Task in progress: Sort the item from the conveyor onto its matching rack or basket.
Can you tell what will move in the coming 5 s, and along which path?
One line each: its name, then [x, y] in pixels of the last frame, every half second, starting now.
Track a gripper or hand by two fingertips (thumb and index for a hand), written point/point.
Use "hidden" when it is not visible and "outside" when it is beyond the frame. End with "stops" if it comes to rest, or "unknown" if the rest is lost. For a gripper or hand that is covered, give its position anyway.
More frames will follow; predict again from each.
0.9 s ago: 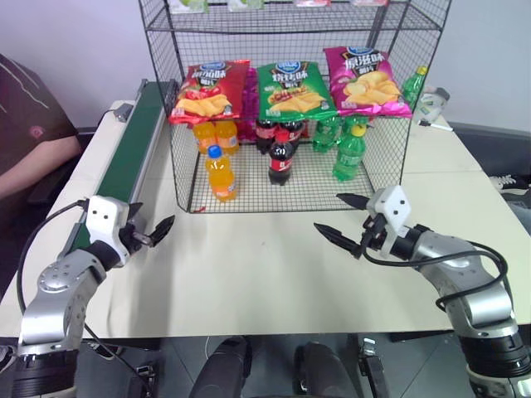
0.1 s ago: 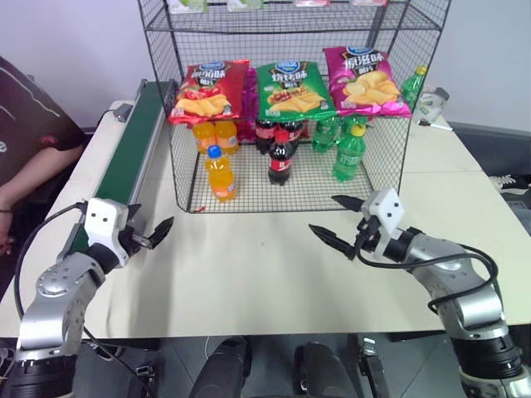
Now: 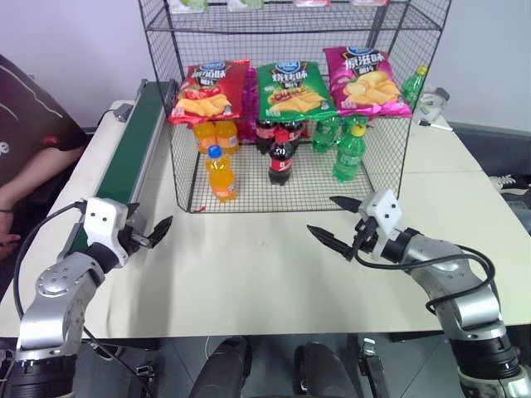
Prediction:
orange soda bottle with blue cap: [221, 175] [221, 175] [218, 175] [108, 106] [131, 61] [144, 71] [141, 79] [136, 88] [132, 95] [127, 105] [121, 117]
left gripper: [140, 203]/[173, 216] [140, 201]/[173, 213] [139, 200]/[173, 211] [135, 200]/[170, 209] [110, 201]/[153, 204] [99, 202]/[142, 203] [86, 202]/[130, 201] [84, 203]/[129, 201] [87, 197]/[132, 195] [84, 196]/[129, 194] [81, 196]/[127, 193]
right gripper: [306, 225]/[329, 197] [306, 221]/[329, 195] [305, 217]/[330, 192] [302, 217]/[326, 191] [299, 213]/[324, 188] [302, 204]/[329, 180] [298, 203]/[324, 180] [295, 206]/[321, 184] [295, 207]/[320, 184] [290, 209]/[314, 184] [285, 213]/[309, 189]
human hand on the right: outside outside [207, 153]/[223, 146] [88, 75]/[106, 70] [117, 45]/[129, 40] [127, 42]/[136, 29] outside outside outside outside outside
human hand on the left: [20, 237]/[13, 248] [19, 244]/[9, 249] [16, 250]/[5, 249] [12, 252]/[2, 249] [7, 251]/[1, 248] [11, 257]/[2, 251] [11, 257]/[2, 250] [7, 255]/[1, 250] stops

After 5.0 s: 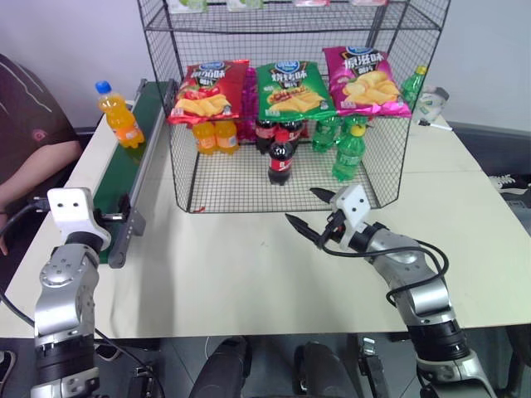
orange soda bottle with blue cap: [121, 117] [114, 130] [107, 145] [99, 160] [90, 176] [83, 190] [81, 196] [147, 167] [201, 170] [219, 176] [218, 177]
left gripper: [81, 196]/[127, 193] [80, 195]/[125, 192] [70, 192]/[116, 190] [67, 190]/[113, 187] [58, 186]/[106, 181] [54, 183]/[100, 177] [58, 180]/[95, 176] [132, 151]/[165, 152] [189, 156]/[215, 157] [208, 162]/[232, 163] [204, 163]/[235, 164]
right gripper: [285, 213]/[309, 189] [285, 211]/[309, 186] [284, 210]/[308, 184] [282, 210]/[307, 185] [280, 212]/[305, 186] [278, 213]/[302, 187] [278, 213]/[302, 187] [282, 209]/[306, 183] [291, 202]/[317, 176] [294, 201]/[322, 176] [295, 201]/[322, 176]
human hand on the left: [7, 255]/[1, 250] [5, 255]/[1, 250] [6, 254]/[1, 249] [6, 253]/[1, 249] [5, 254]/[1, 249] [6, 253]/[1, 249] [6, 252]/[1, 248] [4, 255]/[0, 249] [3, 253]/[0, 248] [5, 249]/[6, 235] [5, 249]/[8, 233]

